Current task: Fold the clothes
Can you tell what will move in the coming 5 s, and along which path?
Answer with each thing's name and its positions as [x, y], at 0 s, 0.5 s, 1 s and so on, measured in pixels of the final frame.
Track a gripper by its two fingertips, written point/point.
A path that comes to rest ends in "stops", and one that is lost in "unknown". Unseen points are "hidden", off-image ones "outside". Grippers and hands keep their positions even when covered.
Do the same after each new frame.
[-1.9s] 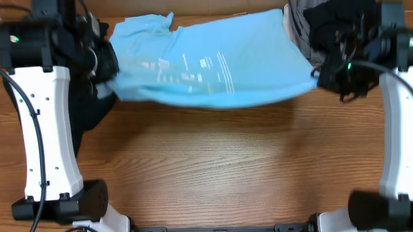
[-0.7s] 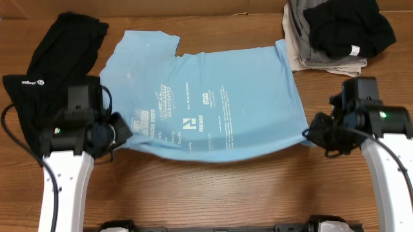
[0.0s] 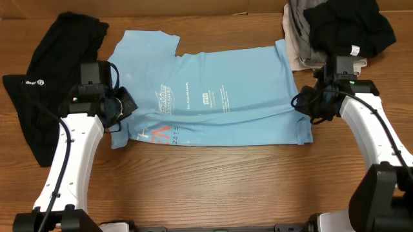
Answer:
robot's left gripper: [124, 108]/[124, 108] [119, 117]/[131, 110] [108, 86]/[135, 75] [105, 41]/[139, 34] [126, 36]/[153, 31] [134, 42]/[158, 38] [136, 41]/[155, 37] [141, 44]/[148, 42] [140, 56]/[140, 56] [127, 45]/[127, 45] [136, 46]/[136, 46]
robot's right gripper: [300, 107]/[300, 107] [291, 105]/[302, 108] [290, 78]/[309, 83] [281, 65]/[304, 66] [280, 71]/[306, 72] [283, 73]/[310, 74] [283, 72]/[310, 73] [283, 73]/[310, 74] [283, 71]/[309, 71] [280, 53]/[305, 53] [269, 48]/[290, 48]

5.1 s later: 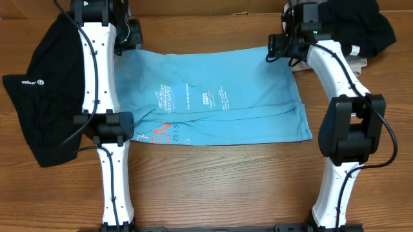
robot's left gripper: [134, 46]/[134, 46] [127, 46]/[127, 46] [124, 46]/[124, 46] [124, 46]/[124, 46] [122, 46]/[123, 46] [122, 46]/[122, 46] [122, 46]/[122, 46] [122, 46]/[122, 46] [122, 46]/[122, 46] [123, 42]/[123, 42] [126, 35]/[126, 35]
robot's right gripper: [269, 47]/[290, 47] [271, 43]/[288, 43] [273, 39]/[288, 38] [276, 46]/[290, 46] [280, 44]/[288, 44] [282, 39]/[291, 39] [276, 41]/[286, 41] [275, 49]/[285, 49] [282, 49]/[283, 49] [288, 48]/[288, 48] [293, 61]/[294, 61]

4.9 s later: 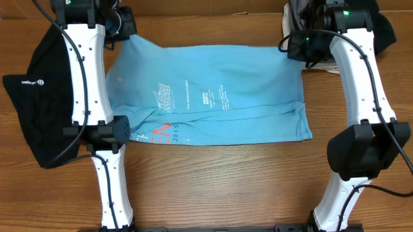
light blue t-shirt: [204, 94] [206, 105] [207, 113] [207, 119] [205, 119] [204, 119] [203, 119] stops
robot's left gripper: [127, 34]/[127, 34] [128, 73]/[128, 73] [124, 95]/[125, 95] [122, 106]/[122, 106] [113, 121]/[135, 119] [107, 61]/[137, 54] [107, 37]/[138, 29] [105, 38]/[140, 29] [105, 40]/[140, 31] [109, 48]/[142, 39] [106, 52]/[141, 45]
robot's right gripper: [293, 56]/[293, 56] [294, 74]/[294, 75] [306, 91]/[307, 91] [303, 107]/[303, 107] [302, 108]/[321, 117] [287, 112]/[308, 120] [294, 122]/[294, 122] [324, 115]/[324, 115] [270, 111]/[270, 111] [235, 112]/[235, 112] [217, 117]/[241, 116]

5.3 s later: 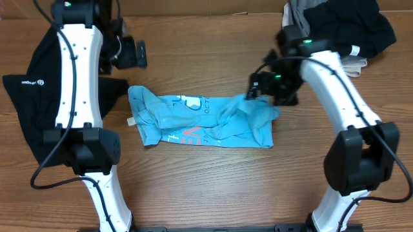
robot's left gripper: [112, 74]/[145, 67] [116, 85]/[147, 79] [105, 81]/[136, 73] [105, 77]/[136, 69] [105, 74]/[135, 66] [105, 76]/[135, 68] [104, 75]/[135, 67] [104, 77]/[135, 69] [125, 105]/[152, 98] [134, 111]/[156, 106] [145, 120]/[145, 120]
robot's right gripper: [248, 99]/[274, 104] [244, 108]/[261, 109] [186, 138]/[213, 128] [259, 103]/[286, 107] [258, 112]/[276, 113] [262, 116]/[262, 116] [224, 126]/[224, 126] [199, 145]/[216, 140] [243, 109]/[268, 109] [248, 108]/[274, 109] [255, 102]/[260, 102]

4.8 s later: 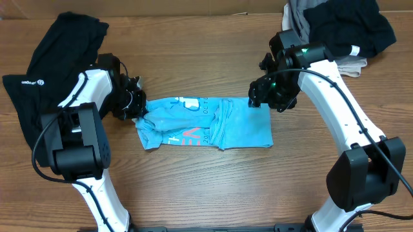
light blue t-shirt: [203, 122] [185, 118] [187, 119] [205, 122] [211, 123] [213, 122] [215, 122] [215, 122] [214, 122] [219, 110] [250, 50]
robot's left gripper: [147, 116]/[147, 116] [131, 96]/[131, 96] [156, 94]/[156, 94] [204, 99]/[204, 99] [233, 105]/[236, 106] [216, 87]/[247, 92] [132, 43]/[164, 34] [133, 55]/[163, 47] [136, 63]/[165, 55] [136, 76]/[165, 69] [134, 74]/[163, 68]
robot's right gripper: [250, 105]/[270, 106] [249, 109]/[249, 109] [244, 117]/[244, 117] [281, 69]/[281, 69] [308, 64]/[308, 64] [303, 68]/[314, 74] [250, 105]/[266, 108] [223, 131]/[249, 134] [223, 130]/[243, 131] [234, 122]/[236, 122] [255, 49]/[257, 50]

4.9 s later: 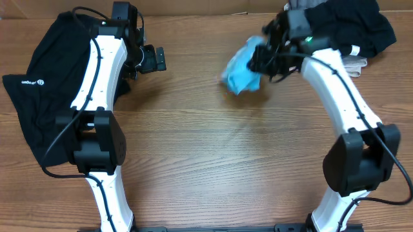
light blue t-shirt: [245, 66] [258, 18] hidden [340, 12] [344, 15] stops
robot's right gripper: [251, 65]/[252, 65] outside outside [343, 20]/[358, 33] [357, 10]/[384, 24] [318, 44]/[347, 53] [309, 43]/[347, 39] [294, 116]/[330, 106] [287, 133]/[320, 124] [290, 134]/[323, 127] [290, 134]/[324, 128]

